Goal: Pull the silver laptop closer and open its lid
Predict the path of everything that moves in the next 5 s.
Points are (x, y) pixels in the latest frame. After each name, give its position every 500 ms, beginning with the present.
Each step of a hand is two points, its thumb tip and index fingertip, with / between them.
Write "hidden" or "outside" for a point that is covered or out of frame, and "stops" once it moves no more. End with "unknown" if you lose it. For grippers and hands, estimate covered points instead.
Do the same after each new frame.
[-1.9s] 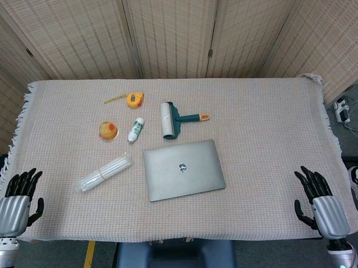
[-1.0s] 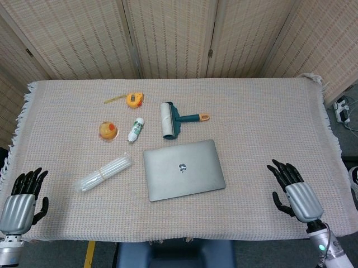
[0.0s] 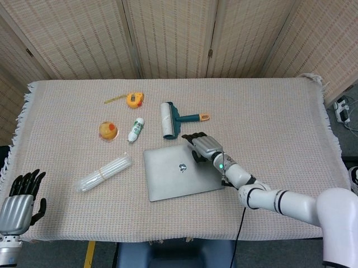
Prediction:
silver laptop: (183, 170) (184, 171) (185, 182) (187, 193) (187, 194) (187, 194) (187, 194) (187, 194) (186, 193) (185, 189) (182, 183)
left robot hand: (44, 198)/(45, 172) (42, 199)/(44, 173) (44, 199)/(46, 173) (44, 200)/(46, 174) (45, 200)/(48, 175) (47, 201)/(49, 175) (48, 202)/(50, 175) (48, 203)/(50, 176) (46, 203)/(49, 176) (55, 201)/(60, 175) (86, 210)/(98, 196)
right robot hand: (193, 151)/(182, 136) (187, 155)/(176, 141) (187, 167)/(175, 154) (190, 177)/(176, 164) (195, 191)/(178, 176) (199, 208)/(177, 192) (199, 220)/(174, 206) (195, 223)/(171, 209) (191, 222)/(167, 208) (187, 217)/(164, 205) (182, 209)/(161, 200)

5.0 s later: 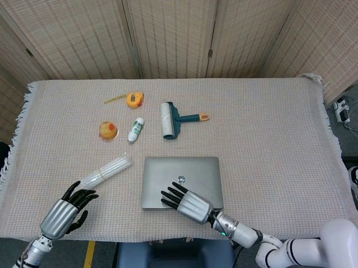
silver laptop: (182, 183) (181, 180) (180, 177) (180, 176) (181, 175) (180, 173) (178, 171) (177, 170) (175, 169) (173, 167) (172, 167)
left robot hand: (86, 210)/(98, 196) (104, 221)/(119, 204) (122, 225)/(139, 208) (134, 219)/(151, 203) (137, 217)/(154, 201) stops
right robot hand: (182, 209)/(161, 200) (180, 205)/(160, 195) (178, 201)/(159, 192) (178, 199)/(159, 190) (179, 198)/(160, 188) (181, 197)/(162, 186) (183, 192)/(167, 179) (183, 187)/(167, 169) (181, 174)/(166, 153) (180, 160)/(165, 138) (179, 147)/(165, 125)

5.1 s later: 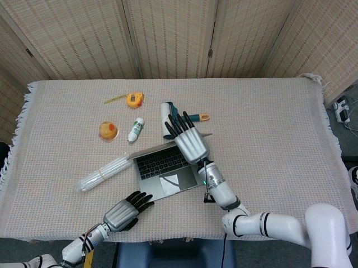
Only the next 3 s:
silver laptop: (172, 167) (170, 162) (168, 159) (167, 155) stops
left robot hand: (138, 218)/(154, 203) (138, 218)/(154, 203) (138, 218)/(155, 203) (138, 217)/(155, 203) (138, 216)/(156, 203) (131, 211)/(149, 197) (89, 187)/(105, 167)
right robot hand: (179, 145)/(165, 122) (177, 130)/(166, 107) (177, 120)/(168, 98) (181, 111)/(177, 87) (181, 106)/(178, 83) (188, 114)/(180, 88) (242, 145)/(234, 116)

